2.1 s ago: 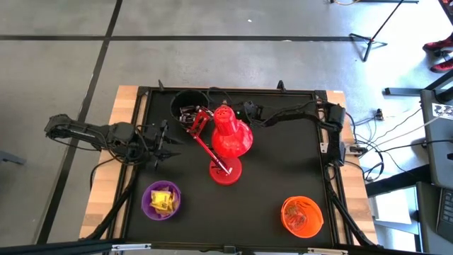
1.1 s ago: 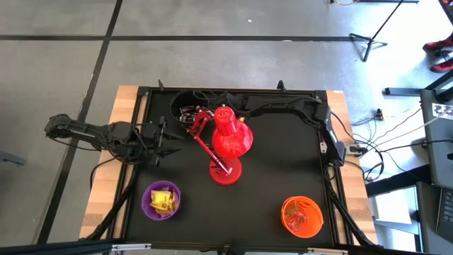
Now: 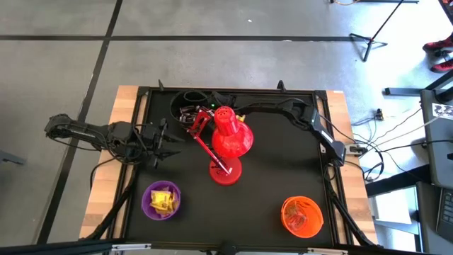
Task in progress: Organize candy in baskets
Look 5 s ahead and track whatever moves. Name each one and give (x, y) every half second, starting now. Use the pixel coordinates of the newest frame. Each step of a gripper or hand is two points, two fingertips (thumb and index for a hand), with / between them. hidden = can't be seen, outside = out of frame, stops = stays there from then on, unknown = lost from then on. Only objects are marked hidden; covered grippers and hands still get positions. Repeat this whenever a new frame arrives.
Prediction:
black basket: (190, 108) (188, 108) (186, 108) (183, 109) (180, 109) stops
right gripper: (200, 120)/(207, 129) (200, 122)/(206, 130) (198, 124)/(205, 132) (198, 126)/(204, 134) (199, 129)/(204, 135) (199, 130)/(203, 136) (200, 131)/(203, 135) (201, 132)/(203, 135) (202, 131)/(204, 133) (207, 127)/(208, 129) (219, 139)/(220, 141)

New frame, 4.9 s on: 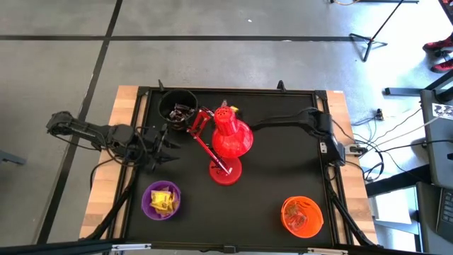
red candy in clear wrapper: hidden hidden (263, 196) (284, 210) (294, 215) (294, 215) (296, 217) (296, 219) stops
left gripper: (180, 147)/(179, 157) (181, 147)/(180, 157) (181, 147)/(180, 157) (183, 148)/(182, 158) (187, 152)/(185, 162) stops
right gripper: (215, 134)/(216, 136) (234, 158)/(236, 160) (263, 195)/(265, 198) (285, 208)/(287, 211) (294, 212)/(297, 215) (294, 212)/(297, 215) (296, 214)/(298, 217) (295, 214)/(300, 220) (293, 210)/(303, 223) (292, 206)/(303, 223) (286, 196)/(293, 213)

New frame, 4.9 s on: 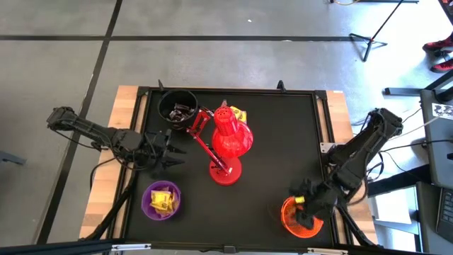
right gripper: (290, 200)/(298, 217) (270, 178)/(275, 195) (260, 167)/(264, 183) (260, 171)/(265, 184) (244, 165)/(249, 171) (233, 157)/(238, 165) (230, 158)/(236, 166) (228, 156)/(235, 164) (223, 136)/(229, 145) (217, 116)/(222, 126) (216, 110)/(222, 120)

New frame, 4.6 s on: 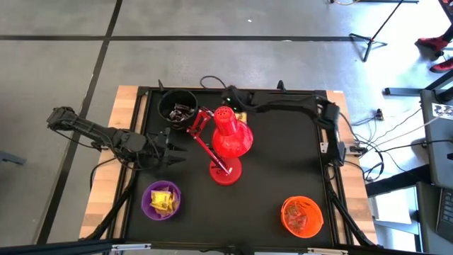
right gripper: (216, 112)/(221, 123) (216, 110)/(223, 119) (217, 108)/(225, 116) (217, 106)/(226, 113) (218, 104)/(230, 110) (218, 104)/(230, 110) (219, 105)/(231, 110) (218, 107)/(231, 111) (216, 105)/(229, 109) (218, 102)/(231, 105) (223, 101)/(236, 105)
human hand: outside outside outside (236, 253)/(241, 247) (236, 250)/(241, 240) outside (239, 251)/(244, 239) (237, 249)/(241, 237) outside (229, 251)/(241, 246) (239, 251)/(249, 245)

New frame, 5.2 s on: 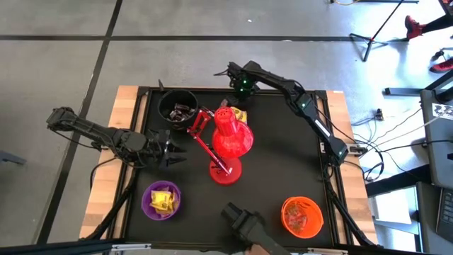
left gripper: (187, 151)/(187, 159) (187, 150)/(187, 159) (187, 151)/(187, 159) (187, 151)/(187, 160) (187, 152)/(187, 161) (186, 155)/(185, 163) (185, 159)/(183, 167) stops
right gripper: (225, 101)/(238, 105) (223, 102)/(233, 105) (222, 103)/(229, 105) (219, 104)/(223, 105) (208, 104)/(211, 105) (198, 103)/(201, 105) (198, 104)/(201, 105) (199, 105)/(202, 106) (200, 107)/(205, 109) (205, 110)/(210, 112) (213, 105)/(219, 107)
human hand: (246, 251)/(255, 244) (240, 245)/(245, 235) outside outside outside outside outside outside outside outside outside

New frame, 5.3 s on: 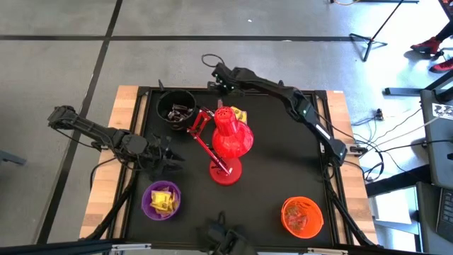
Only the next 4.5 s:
black basket: (176, 109) (176, 109) (176, 109) (176, 109) (176, 109) (176, 109) (176, 110) (172, 113) (168, 116) (166, 118)
left gripper: (185, 159)/(183, 168) (185, 159)/(183, 166) (185, 159)/(183, 167) (185, 159)/(183, 168) (186, 153)/(184, 161) (189, 129)/(188, 137) (190, 119)/(188, 125) (187, 116)/(185, 122) (184, 114)/(181, 118) (181, 112)/(178, 115)
right gripper: (220, 95)/(226, 97) (218, 97)/(224, 99) (221, 99)/(227, 101) (225, 98)/(231, 99) (228, 87)/(234, 89) (232, 88)/(236, 90) (236, 95)/(240, 98) (242, 106)/(245, 110) (249, 116)/(251, 121) (253, 125)/(256, 130)

